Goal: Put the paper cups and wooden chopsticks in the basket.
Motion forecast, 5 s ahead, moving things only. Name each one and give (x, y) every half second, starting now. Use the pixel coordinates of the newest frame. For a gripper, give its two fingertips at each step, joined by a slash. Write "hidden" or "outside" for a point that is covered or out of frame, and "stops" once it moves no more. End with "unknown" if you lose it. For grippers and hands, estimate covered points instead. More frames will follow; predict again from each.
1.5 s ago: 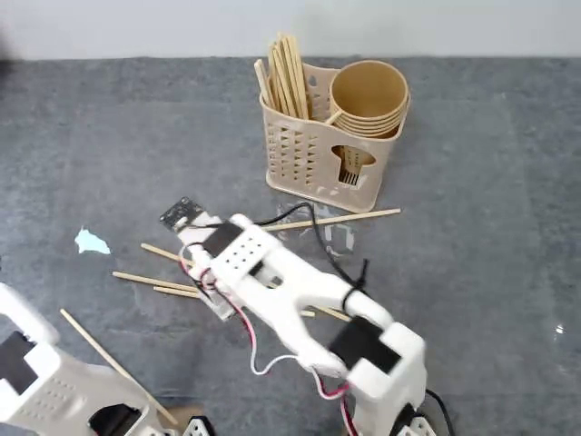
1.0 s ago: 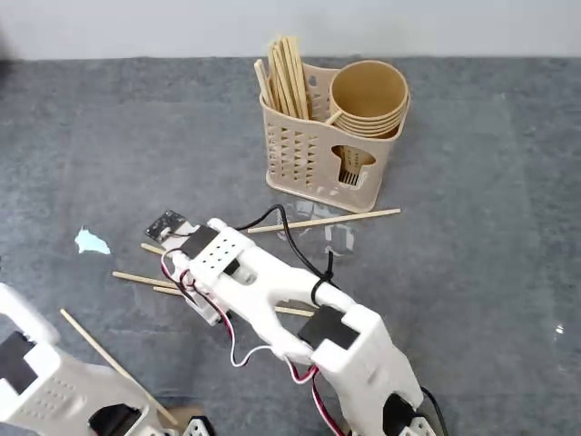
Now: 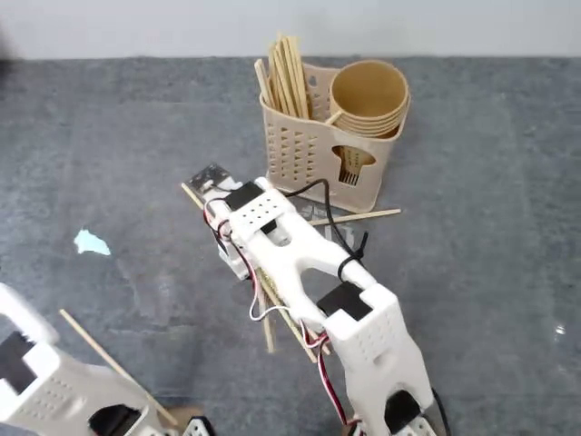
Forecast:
wooden chopstick: (234, 250) (225, 234) (216, 218) (198, 187) (165, 135) (168, 66) (179, 90) (189, 114) (192, 119) stops
wooden chopstick: (254, 276) (242, 257) (230, 237) (217, 206) (202, 156) (227, 123) hidden hidden hidden hidden hidden
wooden chopstick: (272, 292) (247, 255) (222, 217) (196, 168) (167, 102) (207, 77) (235, 127) (264, 176) (270, 186) stops
wooden chopstick: (271, 295) (264, 298) (256, 301) (251, 302) stops
right gripper: (247, 271)/(254, 263) (239, 253)/(246, 246) (231, 236)/(238, 228) (225, 212)/(232, 205) (222, 177)/(230, 171) (227, 123)/(234, 116) (266, 96)/(274, 92) (305, 69)/(314, 67) (311, 76)/(324, 73) (309, 92)/(327, 87) (294, 119)/(316, 112)

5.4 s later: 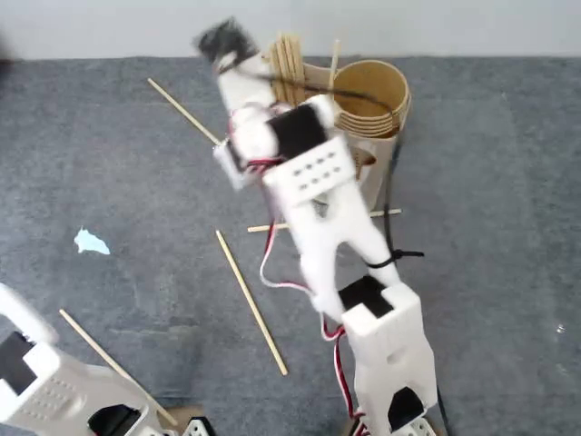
wooden chopstick: (251, 302) (251, 302) (251, 302) (258, 292) (271, 164) hidden hidden hidden hidden (294, 109) (294, 109)
left gripper: outside outside outside outside outside outside outside (5, 277)/(11, 274) (22, 282)/(29, 279) (34, 299)/(41, 296) (50, 317)/(58, 314)
right gripper: (243, 177)/(263, 165) (218, 258)/(238, 243) (225, 271)/(241, 261) (221, 258)/(229, 253) (267, 163)/(274, 159) (313, 52)/(323, 49) (310, 62)/(326, 59) (292, 97)/(318, 93) (288, 195)/(310, 187) (303, 256)/(322, 248) (310, 292)/(329, 283)

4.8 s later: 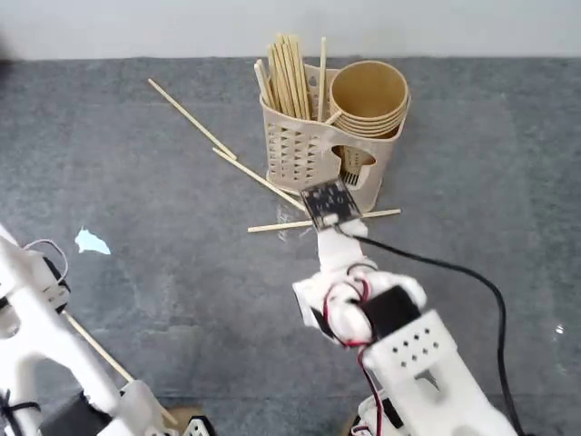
left gripper: (47, 313)/(54, 311) (53, 323)/(64, 318) (59, 340)/(82, 328) (68, 348)/(90, 337) (78, 348)/(91, 341) (81, 344)/(98, 335) (88, 313)/(105, 307) (82, 307)/(111, 297) (75, 332)/(119, 316) (80, 352)/(125, 332) (84, 349)/(113, 333)

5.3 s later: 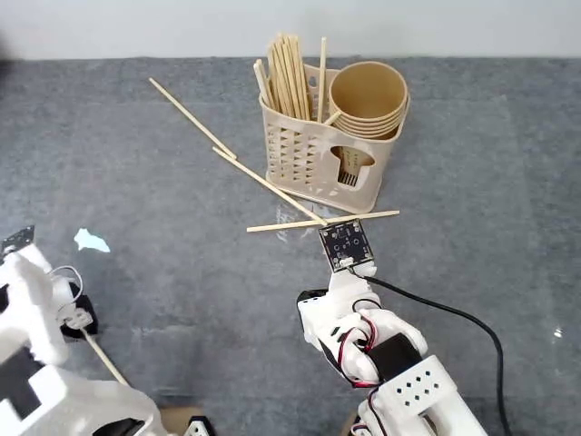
wooden chopstick: (107, 362) (113, 306) (118, 249) (141, 121) (199, 64) (258, 44) (285, 107) (285, 116) stops
left gripper: (82, 339)/(91, 332) (86, 270)/(94, 265) (90, 202)/(98, 198) (110, 88)/(118, 83) (170, 37)/(177, 32) (230, 14)/(239, 7) (254, 38)/(272, 23) (174, 44)/(194, 23) (189, 90)/(212, 70) (204, 137)/(229, 117) (216, 177)/(244, 157)

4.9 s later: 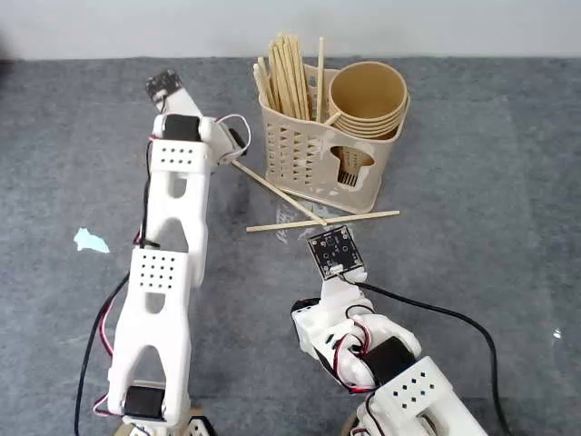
wooden chopstick: (270, 186) (262, 194) (226, 219) (201, 182) (194, 99) (207, 47) (251, 84) (287, 114) stops
wooden chopstick: (324, 221) (327, 229) (338, 263) (340, 270) stops
left gripper: (216, 174)/(243, 154) (215, 185)/(241, 170) (205, 184)/(213, 180) (172, 144)/(179, 139) (158, 59)/(165, 54) (170, 9)/(180, 2) (207, 22)/(226, 9) (222, 45)/(246, 26) (164, 106)/(187, 89) (197, 153)/(222, 138) (199, 165)/(227, 156)

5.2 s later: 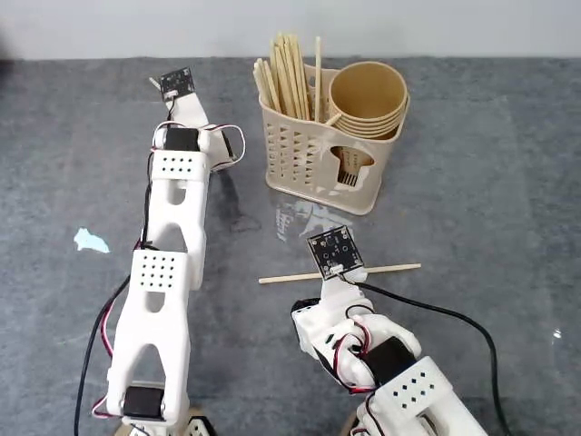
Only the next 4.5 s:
wooden chopstick: (192, 119) (192, 119) (197, 113) hidden hidden (187, 173) (184, 173) (184, 173) (168, 175) (177, 218)
left gripper: (200, 170)/(229, 163) (214, 165)/(243, 153) (200, 174)/(228, 168) (190, 192)/(214, 190) (172, 218)/(187, 217) (166, 249)/(178, 258) (163, 234)/(182, 239) (167, 225)/(190, 225) (166, 224)/(177, 224) (173, 271)/(182, 275)

